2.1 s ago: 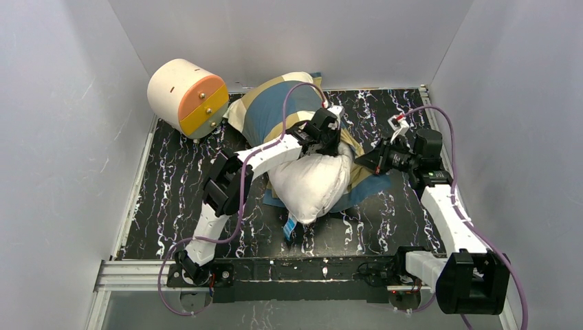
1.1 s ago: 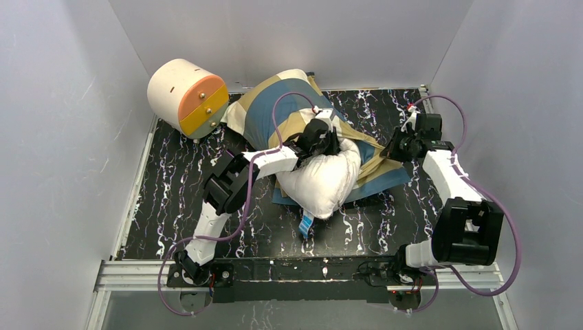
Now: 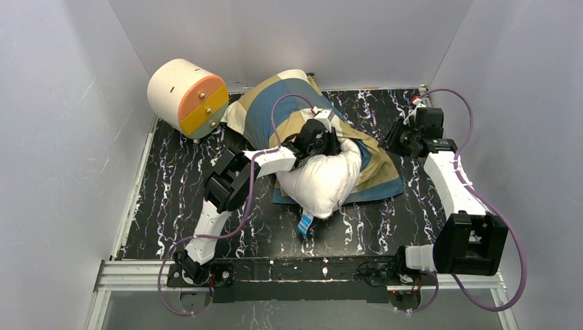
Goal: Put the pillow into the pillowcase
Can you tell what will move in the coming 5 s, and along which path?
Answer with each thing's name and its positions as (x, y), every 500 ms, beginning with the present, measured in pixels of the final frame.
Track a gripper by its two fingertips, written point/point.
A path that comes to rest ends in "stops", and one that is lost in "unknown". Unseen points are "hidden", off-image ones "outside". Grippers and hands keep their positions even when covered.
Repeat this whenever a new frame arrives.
robot's left gripper: (335, 152)/(337, 153) (335, 152)/(337, 153) (335, 152)/(337, 153) (335, 152)/(337, 152) (335, 152)/(337, 152) (335, 152)/(337, 152) (335, 152)/(337, 152) (334, 152)/(337, 152) (333, 150)/(335, 151) (331, 148)/(334, 149) (322, 141)/(338, 143)
robot's right gripper: (379, 145)/(383, 146) (359, 155)/(362, 155) (360, 157)/(364, 158) (365, 155)/(368, 156) (368, 153)/(373, 154) (368, 153)/(371, 153) (364, 157)/(366, 158) (355, 163)/(359, 163) (358, 154)/(358, 154) (339, 151)/(339, 151) (342, 151)/(342, 151)

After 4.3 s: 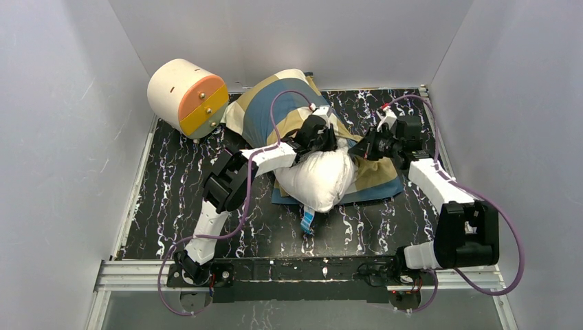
white pillow: (295, 139) (293, 139) (291, 139) (294, 138) (297, 137) (292, 137) (291, 135) (300, 134) (300, 129) (305, 125) (308, 123)
blue, tan and cream checked pillowcase: (305, 139) (303, 138) (301, 137) (303, 137) (305, 137) (302, 135) (302, 134) (308, 133) (311, 130) (311, 124) (312, 120)
robot's left gripper: (331, 149)/(333, 150) (327, 144)/(339, 146) (315, 137)/(333, 141) (337, 153)/(340, 154) (344, 150)/(348, 151) (326, 137)/(338, 139) (329, 130)/(337, 132) (350, 144)/(352, 144) (334, 125)/(346, 127) (320, 133)/(337, 150) (347, 146)/(357, 175)
robot's right gripper: (348, 150)/(348, 150) (343, 151)/(343, 151) (343, 147)/(343, 147) (349, 149)/(349, 149) (347, 146)/(347, 146) (343, 142)/(343, 142) (345, 139)/(345, 139) (352, 140)/(352, 140) (359, 125)/(359, 125) (363, 102)/(363, 102) (379, 101)/(390, 108)

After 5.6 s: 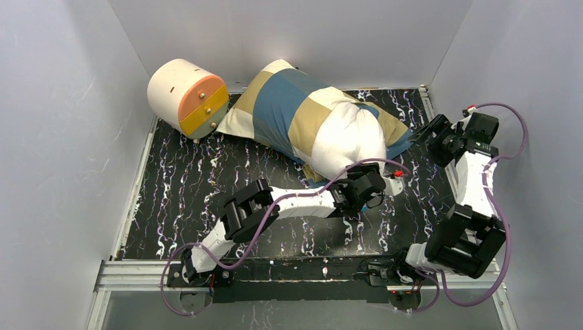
white pillow: (308, 120) (300, 110) (293, 107) (288, 105) (283, 104) (279, 103) (285, 110) (297, 123) (303, 131) (304, 133) (302, 135)
blue, tan and cream checked pillowcase: (312, 119) (310, 118) (305, 115) (300, 113) (296, 111) (291, 110) (297, 120) (308, 136) (312, 143) stops
robot's left gripper: (357, 161)/(359, 174) (347, 123)/(348, 124) (336, 115)/(337, 116) (331, 112)/(332, 112) (327, 109)/(329, 110) (320, 109)/(322, 109) (318, 109)/(320, 109) (337, 138)/(339, 139) (345, 164)/(347, 165) (324, 156)/(341, 161) (354, 129)/(363, 131)
robot's right gripper: (409, 139)/(423, 153) (392, 157)/(395, 163) (351, 159)/(352, 161) (341, 137)/(342, 141) (330, 131)/(332, 137) (322, 128)/(322, 128) (341, 136)/(341, 136) (360, 155)/(360, 155) (360, 154)/(360, 154) (364, 158)/(364, 158) (364, 159)/(364, 159)

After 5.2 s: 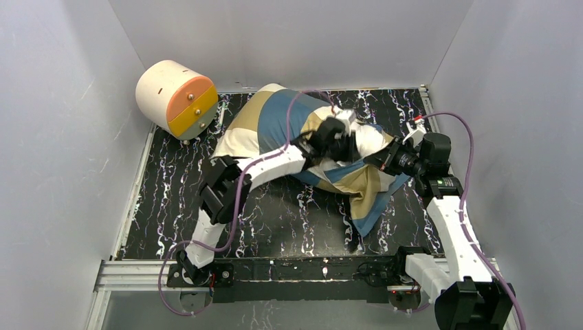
white pillow: (302, 136) (299, 143) (303, 152) (302, 160) (298, 166) (287, 171) (281, 174) (303, 164) (320, 164) stops
blue, tan and cream checked pillowcase: (312, 149) (309, 149) (314, 160) (312, 170) (305, 179) (292, 184) (287, 188) (310, 176) (329, 172) stops
robot's left gripper: (355, 159)/(358, 160) (360, 168)/(363, 169) (344, 174)/(353, 175) (316, 155)/(329, 158) (280, 153)/(296, 158) (240, 130)/(259, 134) (247, 136)/(267, 140) (270, 163)/(272, 163) (306, 143)/(310, 145) (320, 132)/(334, 139) (331, 146)/(343, 154)
robot's right gripper: (366, 157)/(366, 157) (358, 150)/(358, 150) (377, 141)/(389, 147) (379, 148)/(391, 157) (372, 158)/(386, 168) (367, 162)/(379, 171) (354, 166)/(367, 174) (342, 172)/(342, 172) (357, 91)/(374, 96) (367, 131)/(380, 139) (366, 156)/(376, 162)

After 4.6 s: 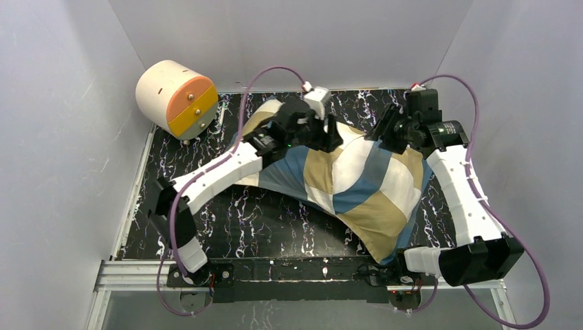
white pillow: (323, 164) (323, 164) (323, 164) (324, 161) (324, 156) stops
blue, tan and cream checked pillowcase: (333, 171) (333, 171) (333, 171) (333, 167) (333, 160) (333, 153) stops
robot's left gripper: (326, 134)/(340, 142) (332, 146)/(341, 152) (336, 140)/(337, 141) (338, 134)/(340, 135) (338, 127)/(340, 127) (350, 134)/(352, 134) (345, 133)/(347, 133) (344, 118)/(345, 117) (347, 127)/(354, 127) (305, 115)/(319, 115) (307, 151)/(311, 152)
robot's right gripper: (367, 137)/(379, 145) (367, 157)/(375, 162) (364, 151)/(376, 159) (367, 151)/(367, 151) (347, 113)/(347, 113) (336, 106)/(336, 106) (336, 102)/(336, 102) (345, 110)/(345, 110) (341, 114)/(342, 116) (367, 111)/(375, 116) (353, 141)/(353, 141)

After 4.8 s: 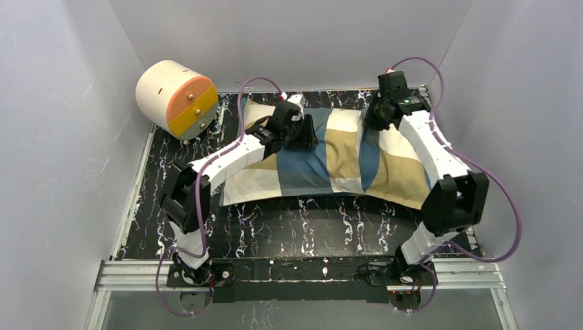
robot's left gripper: (304, 142)/(315, 144) (322, 145)/(324, 145) (333, 144)/(336, 144) (311, 129)/(323, 131) (334, 131)/(339, 132) (355, 106)/(357, 106) (346, 117)/(357, 116) (291, 126)/(306, 128) (257, 174)/(272, 176) (236, 191)/(250, 188) (221, 189)/(235, 181)
robot's right gripper: (364, 125)/(365, 126) (334, 128)/(334, 128) (330, 117)/(334, 119) (360, 125)/(369, 129) (357, 124)/(366, 128) (343, 141)/(344, 142) (344, 134)/(350, 139) (355, 139)/(363, 144) (345, 152)/(352, 157) (353, 166)/(353, 166) (357, 180)/(363, 184)

